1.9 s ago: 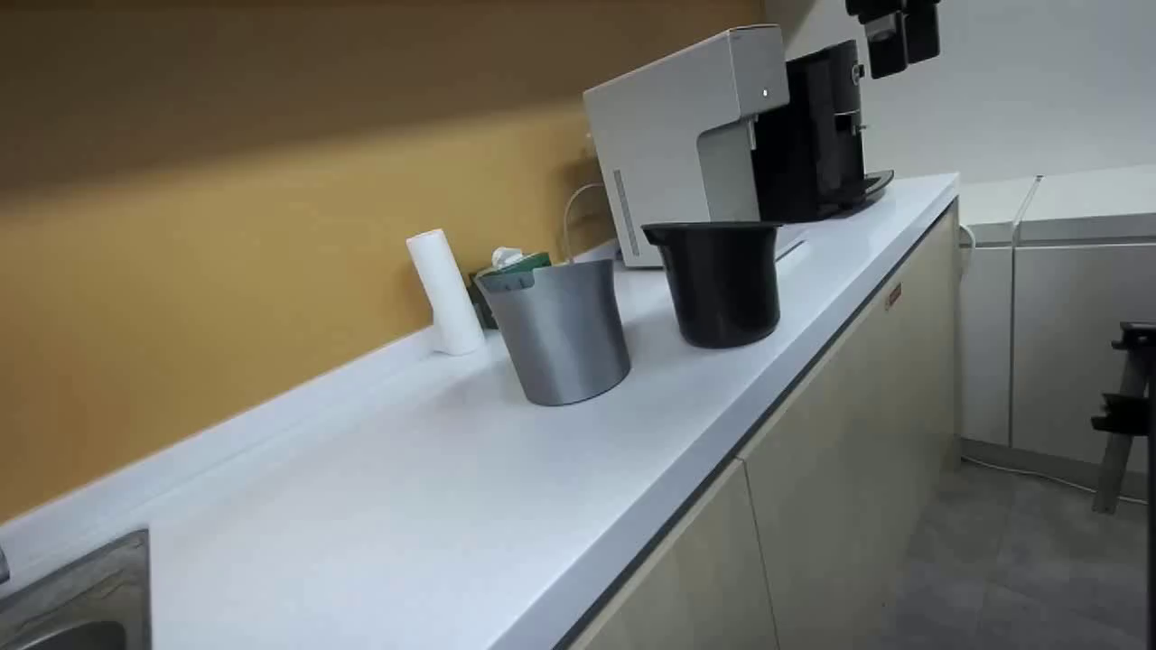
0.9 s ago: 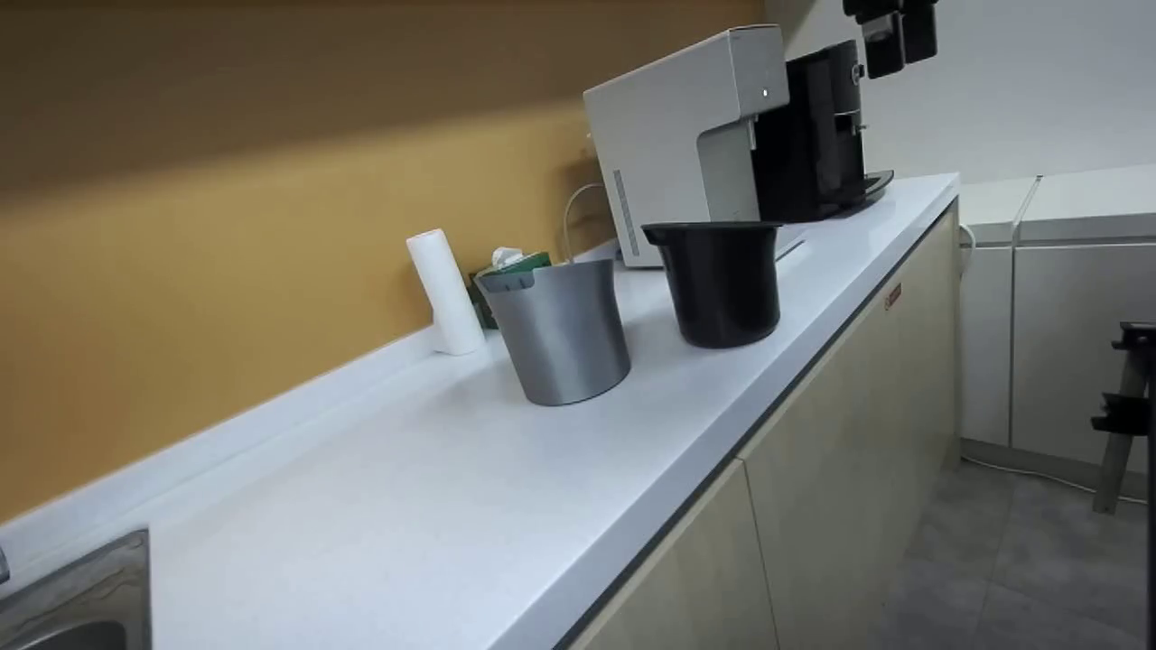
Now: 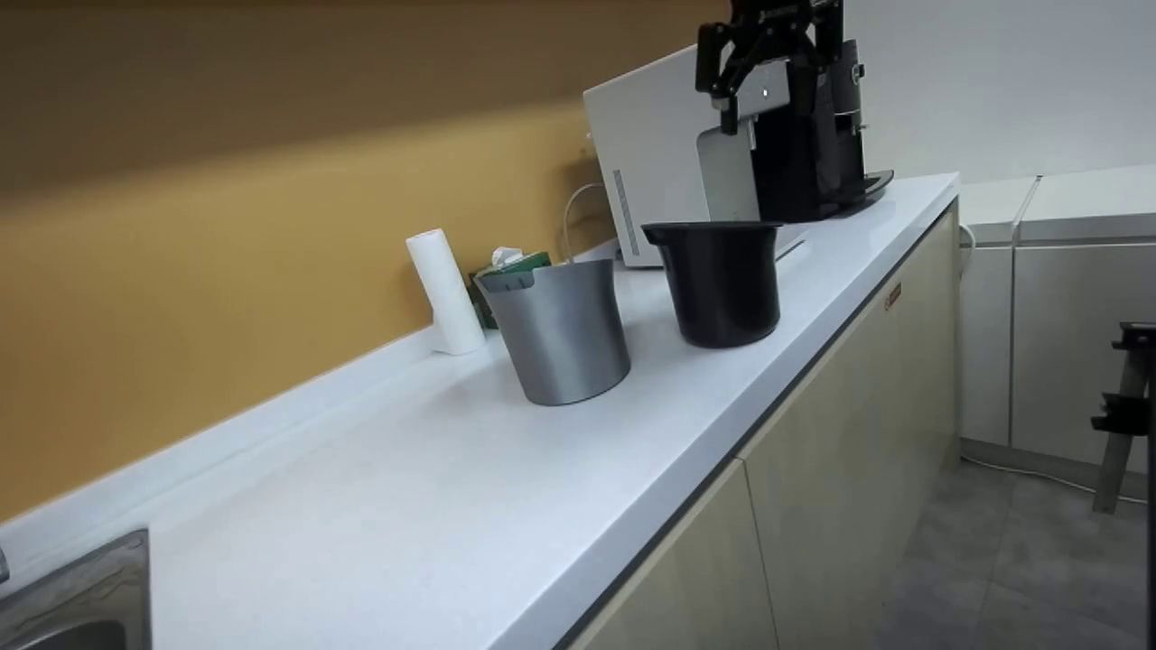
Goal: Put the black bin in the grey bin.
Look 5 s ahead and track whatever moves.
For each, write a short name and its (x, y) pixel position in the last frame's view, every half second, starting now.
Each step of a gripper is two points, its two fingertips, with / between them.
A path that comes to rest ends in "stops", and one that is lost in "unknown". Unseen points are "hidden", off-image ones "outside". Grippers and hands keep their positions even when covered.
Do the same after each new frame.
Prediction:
black bin: (719, 282) (719, 282) (719, 282) (719, 282) (719, 282) (719, 282) (716, 281) (703, 280) (698, 255) (680, 188) (648, 167)
gripper: (802, 113)/(732, 132) (768, 145)/(701, 168) (751, 181)/(689, 204) (748, 211)/(687, 228) (752, 228)/(693, 245) (751, 243)/(693, 261) (733, 260)/(691, 272) (716, 265)/(703, 268) (709, 243)/(703, 245) (696, 173)/(690, 175) (639, 126)/(633, 128)

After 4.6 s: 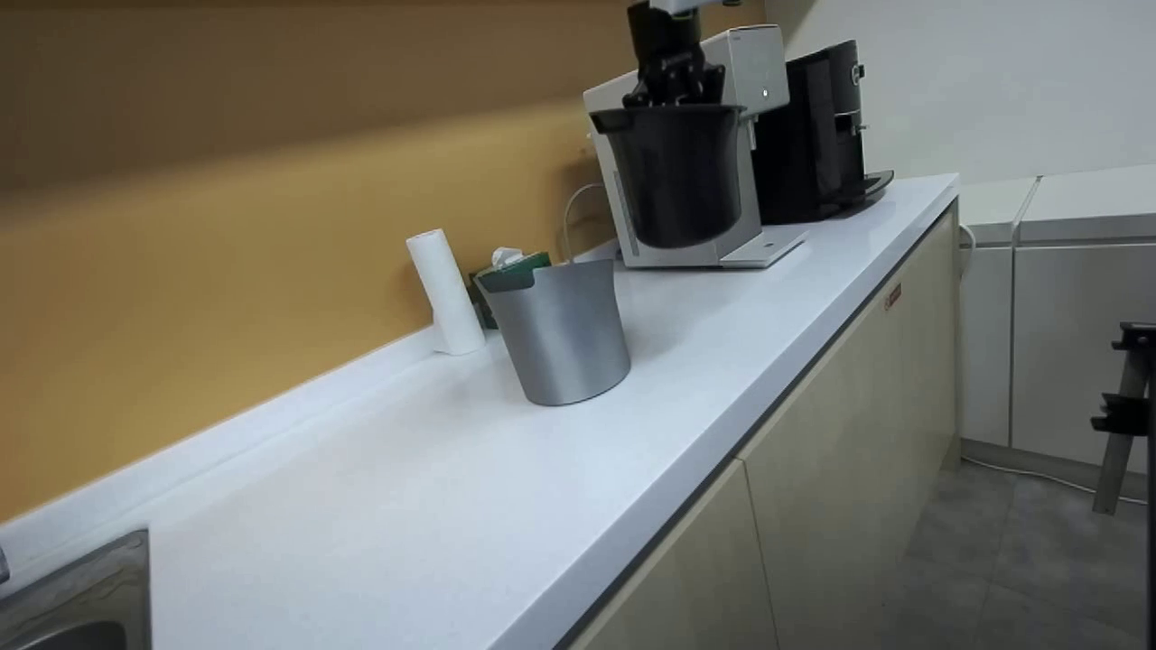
black bin: (676, 173) (641, 165) (606, 157) (585, 157) (568, 164) (539, 176) (524, 195) (522, 214) (528, 232) (529, 248) (529, 260)
gripper: (687, 158)/(682, 161) (623, 127)/(617, 129) (605, 143)/(600, 145) (594, 170)/(591, 171) (567, 172)/(566, 172) (537, 187)/(535, 187) (522, 201)/(520, 202) (521, 214)/(519, 215) (530, 228)/(527, 229) (528, 244)/(526, 247) (531, 260)/(527, 263)

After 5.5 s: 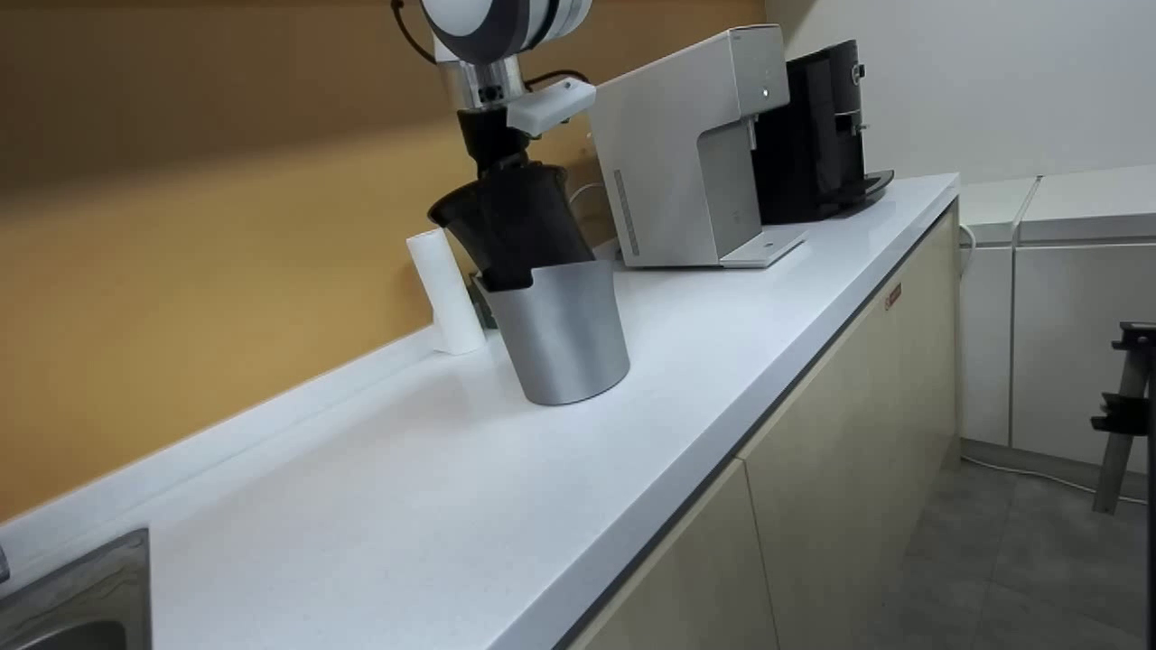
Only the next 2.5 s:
black bin: (524, 246) (526, 259) (538, 278) (546, 297) (550, 313) (553, 323)
gripper: (521, 242)/(517, 245) (518, 247)/(514, 250) (532, 263)/(528, 265) (535, 270)/(527, 277) (551, 246)/(530, 262) (563, 178)/(534, 184)

